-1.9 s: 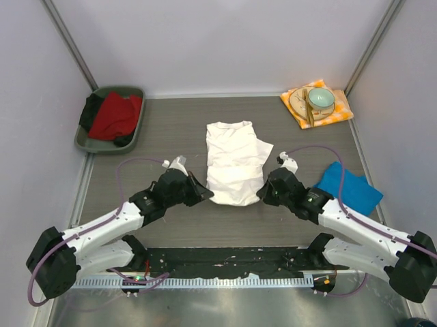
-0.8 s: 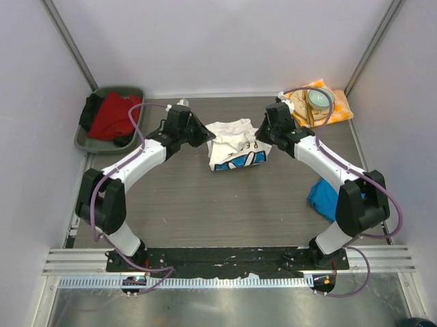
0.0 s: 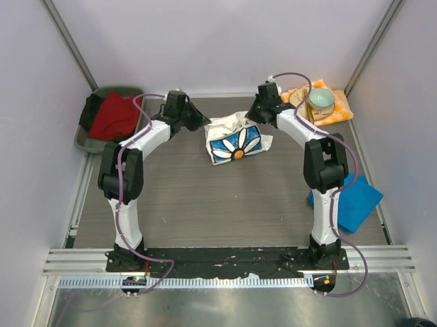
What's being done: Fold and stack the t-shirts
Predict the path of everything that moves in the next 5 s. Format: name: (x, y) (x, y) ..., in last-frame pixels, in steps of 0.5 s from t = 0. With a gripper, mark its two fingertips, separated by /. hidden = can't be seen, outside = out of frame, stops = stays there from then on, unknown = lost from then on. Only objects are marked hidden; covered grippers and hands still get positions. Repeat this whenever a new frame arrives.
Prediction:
robot's left gripper: (209, 121)/(209, 121) (194, 122)/(206, 108) (213, 103)/(225, 90) (225, 115)/(234, 102) (227, 127)/(235, 115) (224, 123)/(232, 111) (221, 120)/(229, 108) (233, 133)/(241, 122) (235, 143)/(244, 133) (235, 150)/(243, 140) (236, 150)/(243, 141)
robot's right gripper: (248, 117)/(249, 117) (241, 108)/(259, 116) (243, 90)/(260, 100) (229, 120)/(241, 130) (229, 138)/(240, 148) (229, 136)/(242, 145) (228, 102)/(240, 111) (226, 106)/(237, 117) (225, 104)/(236, 114) (230, 104)/(240, 115) (230, 103)/(241, 113)

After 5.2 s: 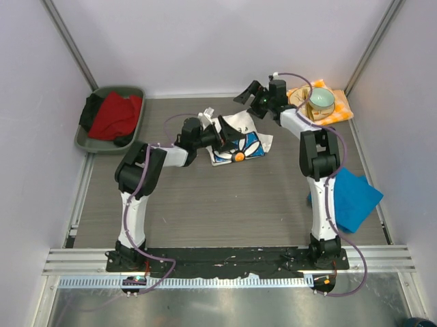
folded blue t-shirt: (345, 196) (345, 196) (345, 196) (345, 196) (345, 197) (345, 197) (342, 194) (331, 178) (322, 167) stops
robot's left gripper: (238, 146)/(245, 136) (228, 137)/(241, 128) (208, 170)/(224, 159) (205, 190)/(221, 180) (208, 191)/(223, 182) (211, 191)/(226, 182) (213, 190)/(228, 180) (214, 188)/(229, 179) (215, 187)/(230, 177) (211, 176)/(228, 166) (214, 169)/(228, 158)
robot's right gripper: (235, 100)/(247, 110) (259, 87)/(278, 96) (303, 146)/(327, 159) (305, 184)/(326, 200) (301, 184)/(321, 199) (312, 183)/(330, 200) (308, 181)/(324, 198) (299, 152)/(311, 170) (293, 138)/(305, 155) (284, 113)/(300, 128) (271, 110)/(289, 124)

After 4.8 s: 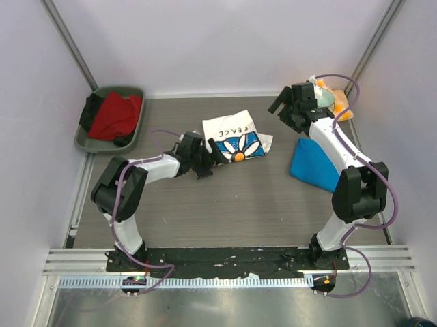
white t-shirt with daisy print: (235, 137) (235, 137) (235, 136) (229, 140) (222, 145) (222, 145) (222, 145) (221, 146) (228, 141) (262, 133) (301, 140)
robot's left gripper: (212, 173)/(228, 162) (213, 165)/(225, 156) (212, 159)/(214, 157) (205, 162)/(205, 162) (200, 170)/(200, 169) (200, 170)/(200, 169) (200, 170)/(200, 169) (200, 170)/(200, 169) (201, 167)/(202, 167) (232, 146)/(233, 146) (268, 149)/(269, 149)
robot's right gripper: (271, 110)/(290, 123) (271, 113)/(289, 125) (271, 115)/(290, 127) (259, 114)/(277, 125) (237, 132)/(254, 140) (229, 128)/(246, 135) (224, 130)/(240, 135) (231, 136)/(232, 136) (239, 132)/(240, 133) (268, 113)/(270, 113) (319, 125)/(320, 126)

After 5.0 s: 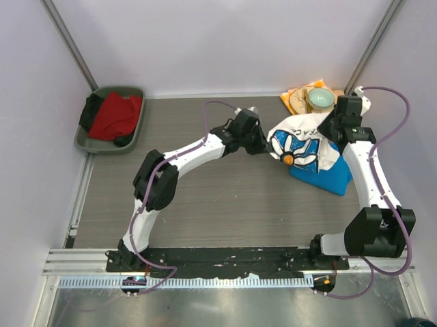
white t-shirt with daisy print: (305, 142) (315, 148) (322, 158) (324, 166) (326, 170) stops
robot's left gripper: (271, 151)/(272, 150) (290, 160)/(290, 160) (295, 167)/(295, 167) (299, 182)/(299, 182) (289, 186)/(308, 182) (288, 176)/(308, 173) (316, 159)/(331, 155) (310, 176)/(324, 171) (305, 183)/(319, 178) (309, 170)/(323, 166) (277, 149)/(289, 142)
robot's right gripper: (322, 127)/(323, 128) (335, 134)/(336, 135) (332, 140)/(333, 141) (341, 157)/(342, 158) (341, 155)/(357, 173) (345, 125)/(361, 146) (322, 138)/(336, 156) (323, 150)/(337, 168) (324, 158)/(337, 177) (329, 127)/(342, 147) (289, 131)/(301, 148)

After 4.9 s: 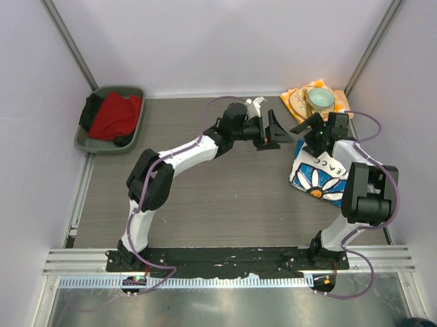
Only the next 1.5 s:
robot's left gripper: (281, 148)/(294, 141) (260, 168)/(274, 162) (252, 163)/(267, 159) (215, 143)/(238, 142)
robot's right gripper: (292, 131)/(303, 147) (285, 139)/(298, 153) (277, 138)/(290, 151) (251, 117)/(271, 123)

